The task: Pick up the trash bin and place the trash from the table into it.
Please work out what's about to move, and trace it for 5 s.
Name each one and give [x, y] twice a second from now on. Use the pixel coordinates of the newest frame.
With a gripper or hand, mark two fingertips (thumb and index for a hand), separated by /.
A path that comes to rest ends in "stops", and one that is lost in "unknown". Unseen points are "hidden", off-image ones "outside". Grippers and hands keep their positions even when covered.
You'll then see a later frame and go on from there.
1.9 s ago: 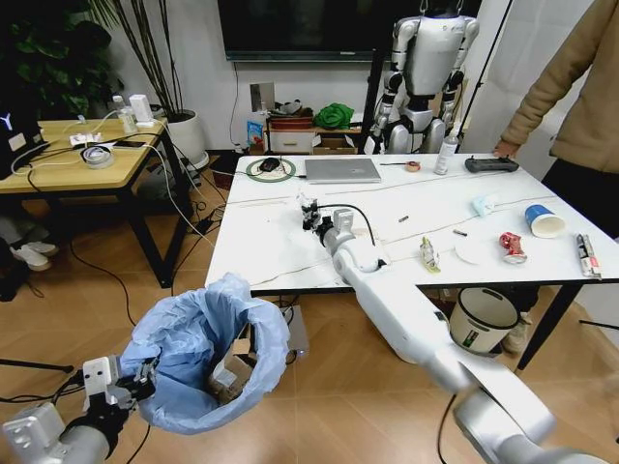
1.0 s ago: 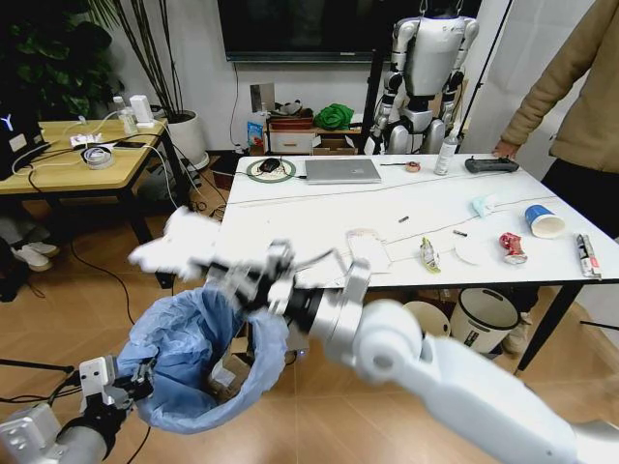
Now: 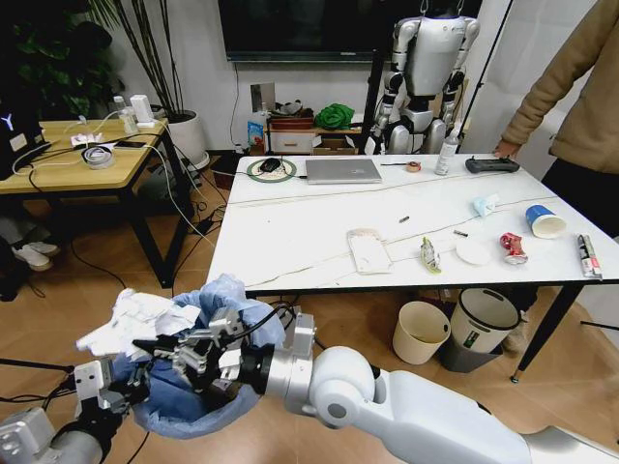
trash bin with blue liner: [200, 359] [198, 357] [197, 357] [197, 356] [199, 356] [200, 355] [202, 354] [211, 358] [214, 356] stops
crumpled white paper: [138, 324] [153, 323] [167, 324] [179, 327] [198, 329] [210, 346] [207, 374] [212, 378] [215, 376] stops
robot's left gripper: [152, 354]/[152, 354] [149, 354]/[150, 354] [147, 353]/[147, 353] [149, 353]/[149, 353] [151, 353]/[151, 353] [151, 352]/[152, 351] [154, 351]/[154, 351] [162, 353]/[162, 353] [172, 348]/[172, 348] [167, 349]/[168, 349] [166, 347]/[166, 347]
robot's right gripper: [141, 344]/[141, 345] [166, 338]/[166, 338] [180, 344]/[180, 344] [186, 348]/[185, 349] [197, 328]/[175, 355] [217, 322]/[185, 362] [236, 290]/[201, 322] [339, 235]/[307, 243] [403, 240]/[370, 252] [388, 244]/[359, 259] [389, 248]/[362, 263]

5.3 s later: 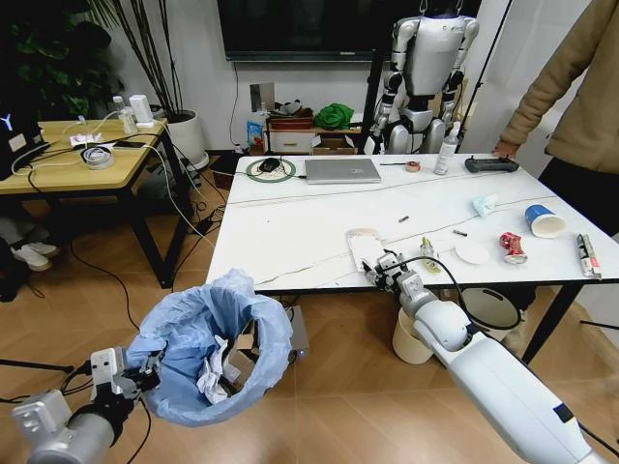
trash bin with blue liner: [211, 350] [210, 348] [215, 350] [210, 351] [207, 351] [206, 352] [207, 351] [207, 355] [208, 359] [207, 364] [205, 370]
crumpled white paper: [213, 370] [212, 368] [217, 371] [213, 371] [211, 372] [210, 373] [212, 373] [213, 378] [213, 382] [212, 388] [207, 395]
flat white plastic package: [368, 251] [369, 250] [354, 241] [309, 218] [234, 275] [185, 316] [177, 336] [181, 350] [186, 363] [190, 374] [195, 372]
robot's left gripper: [164, 345]/[164, 345] [163, 343]/[164, 343] [168, 346]/[168, 346] [163, 346]/[163, 346] [161, 348]/[161, 348] [161, 348]/[161, 348] [162, 348]/[162, 348] [163, 349]/[163, 349] [167, 355]/[168, 355] [163, 362]/[163, 362] [156, 371]/[156, 371]
robot's right gripper: [384, 253]/[365, 264] [373, 260]/[369, 262] [367, 250]/[367, 250] [316, 234]/[316, 234] [263, 274]/[263, 274] [219, 337]/[219, 337] [218, 345]/[217, 346] [231, 334]/[216, 357] [245, 315]/[220, 352] [251, 312]/[224, 354] [272, 285]/[245, 320]

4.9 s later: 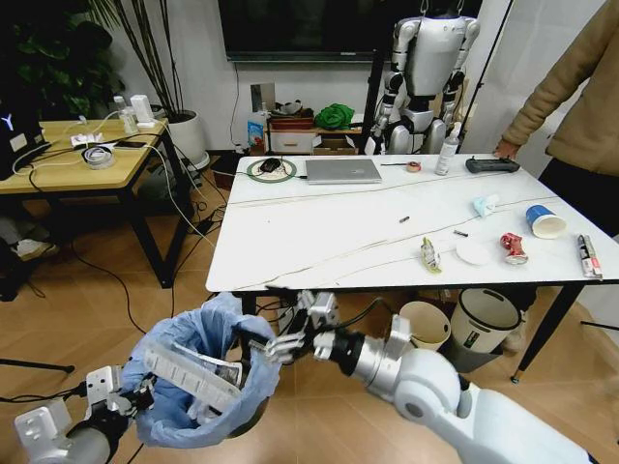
trash bin with blue liner: [204, 372] [214, 364] [231, 366] [242, 373] [249, 380] [253, 383] [254, 383] [254, 383] [254, 384] [251, 384] [234, 378]
crumpled white paper: [207, 398] [213, 389] [226, 390] hidden hidden hidden hidden hidden hidden hidden hidden
flat white plastic package: [193, 375] [203, 366] [220, 368] [231, 378] [238, 386] [243, 389] [244, 389] [244, 389] [244, 389] [242, 390] [227, 384]
yellow snack wrapper: [429, 254] [429, 254] [429, 254] [429, 254] [428, 255] [417, 255] [398, 255] [378, 255] [360, 255] stops
white round cup lid: [472, 252] [472, 252] [472, 252] [472, 252] [471, 253] [460, 253] [443, 253] [424, 253] [405, 253] stops
human hand: [513, 159]/[501, 158] [513, 159]/[501, 158] [513, 159]/[501, 158] [513, 159]/[501, 158] [512, 159]/[500, 158] [505, 160]/[494, 159] [493, 160]/[482, 159] [481, 159]/[470, 158] [470, 158]/[458, 158] stops
robot's left gripper: [155, 372]/[155, 372] [164, 362]/[164, 362] [183, 351]/[184, 351] [197, 362]/[198, 362] [206, 372]/[206, 372] [207, 371]/[207, 371] [209, 371]/[209, 371] [209, 372]/[209, 372] [208, 373]/[208, 373] [205, 373]/[205, 373] [185, 368]/[185, 368]
robot's right gripper: [265, 293]/[238, 330] [329, 244]/[302, 266] [447, 241]/[415, 246] [503, 283]/[468, 286] [509, 294]/[475, 293] [507, 295]/[474, 294] [508, 295]/[475, 294] [508, 295]/[476, 294] [505, 289]/[471, 291] [480, 261]/[445, 268] [405, 253]/[375, 255]

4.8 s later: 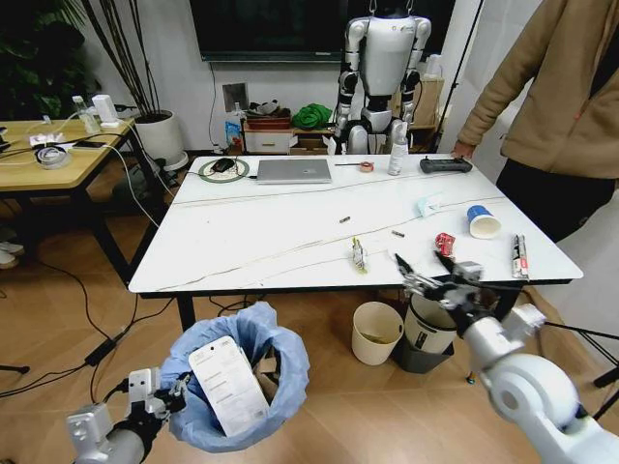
trash bin with blue liner: [236, 379] [230, 376] [228, 374] [227, 373] [227, 372] [228, 370] stops
flat white plastic package: [229, 386] [224, 382] [222, 379] [221, 378] [221, 377] [222, 376] [223, 374] stops
yellow snack wrapper: [359, 255] [359, 255] [359, 255] [359, 255] [360, 255] [317, 270] [257, 310] [230, 362] [224, 401] stops
robot's left gripper: [190, 370]/[191, 370] [180, 368]/[180, 368] [180, 366]/[180, 366] [179, 365]/[180, 365] [180, 364]/[180, 364] [180, 364]/[181, 364] stops
robot's right gripper: [434, 254]/[401, 258] [383, 254]/[355, 255] [376, 258]/[349, 259] [366, 260]/[351, 260] [360, 260]/[359, 260] [334, 245]/[334, 245] [257, 329]/[257, 329] [245, 363]/[244, 366] [277, 299]/[262, 317] [387, 232]/[358, 236] [397, 247]/[369, 253]

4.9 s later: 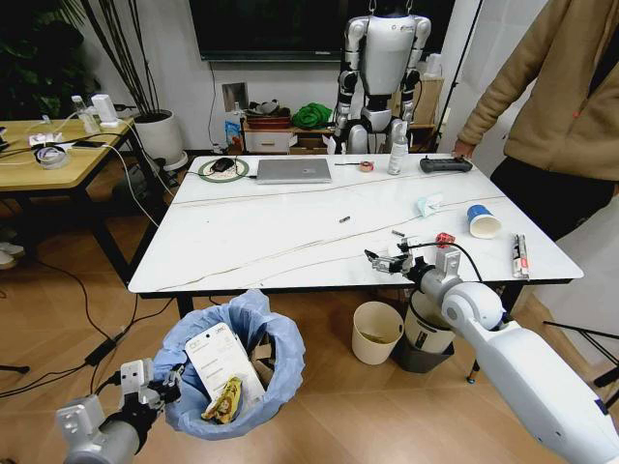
white round cup lid: [404, 253] [404, 253] [401, 254] [397, 254] [394, 251] [366, 242] [334, 246] [292, 304] [251, 361] [242, 403] [240, 406]
robot's right gripper: [397, 246]/[369, 252] [401, 249]/[374, 254] [401, 251]/[380, 256] [392, 253]/[385, 255] [387, 252]/[387, 252] [384, 250]/[384, 250] [329, 237]/[328, 237] [231, 305]/[231, 305] [229, 344]/[227, 348] [271, 272]/[252, 285] [316, 212]/[286, 218]

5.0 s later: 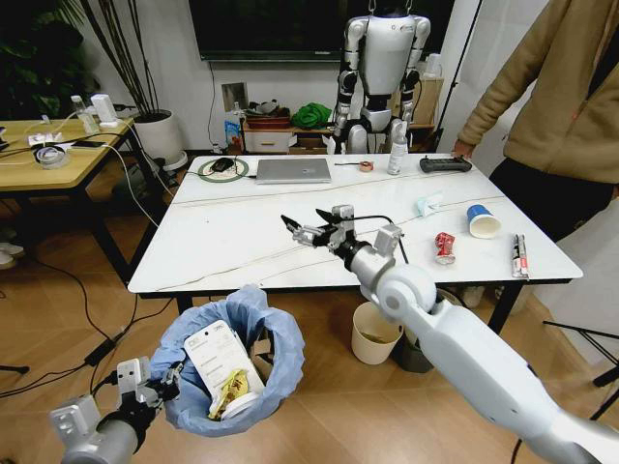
trash bin with blue liner: [229, 362] [224, 366] [220, 368] [217, 366] stops
flat white plastic package: [225, 368] [221, 371] [216, 371] [213, 370] stops
robot's left gripper: [183, 358]/[183, 358] [180, 358]/[180, 358] [170, 362]/[170, 362] stops
robot's right gripper: [316, 212]/[286, 218] [319, 209]/[291, 215] [335, 211]/[308, 216] [348, 211]/[321, 214] [351, 215]/[324, 217] [351, 219]/[324, 219] [333, 219]/[307, 219] [326, 218]/[300, 218] [342, 219]/[317, 219] [339, 218]/[314, 218] [337, 221]/[311, 220]

